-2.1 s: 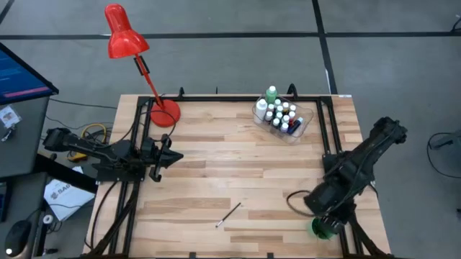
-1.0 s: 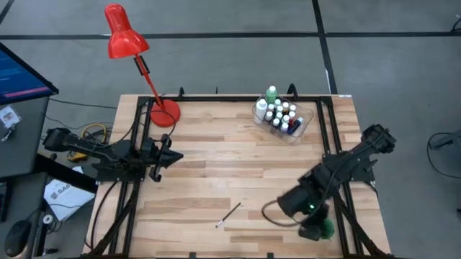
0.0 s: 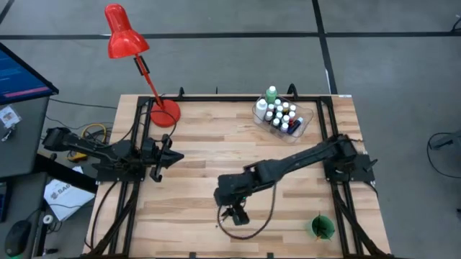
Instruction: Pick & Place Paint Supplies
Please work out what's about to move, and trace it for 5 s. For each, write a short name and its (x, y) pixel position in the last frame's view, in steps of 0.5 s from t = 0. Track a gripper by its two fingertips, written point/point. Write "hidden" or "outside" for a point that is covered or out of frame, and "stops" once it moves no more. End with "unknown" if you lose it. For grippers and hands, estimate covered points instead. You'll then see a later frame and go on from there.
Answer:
black paintbrush: (228, 215) (228, 215) (228, 215) hidden hidden hidden hidden hidden (305, 206) (316, 209) (309, 213)
robot's right gripper: (223, 216)/(220, 207) (224, 223)/(220, 212) (214, 234)/(208, 224) (214, 233)/(210, 225) (220, 232)/(216, 225) (219, 225)/(218, 223) (223, 218)/(223, 218) (243, 209)/(243, 209) (299, 204)/(299, 204) (315, 208)/(315, 208) (308, 212)/(308, 212)

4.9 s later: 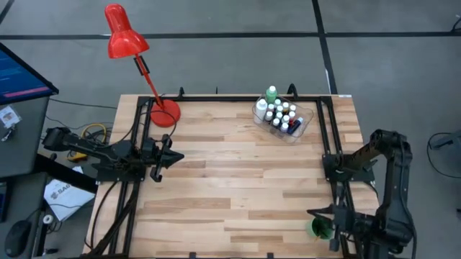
black paintbrush: (310, 212) (308, 220) (311, 222) (315, 224) (318, 226) (322, 227) stops
robot's right gripper: (308, 210)/(308, 210) (305, 220)/(305, 220) (306, 220)/(306, 220) (309, 219)/(309, 219) (309, 219)/(311, 213) (280, 208)/(280, 202) (299, 166)/(299, 166) (304, 160)/(304, 160) (303, 168)/(303, 168) (298, 171)/(298, 171) (297, 171)/(297, 171)

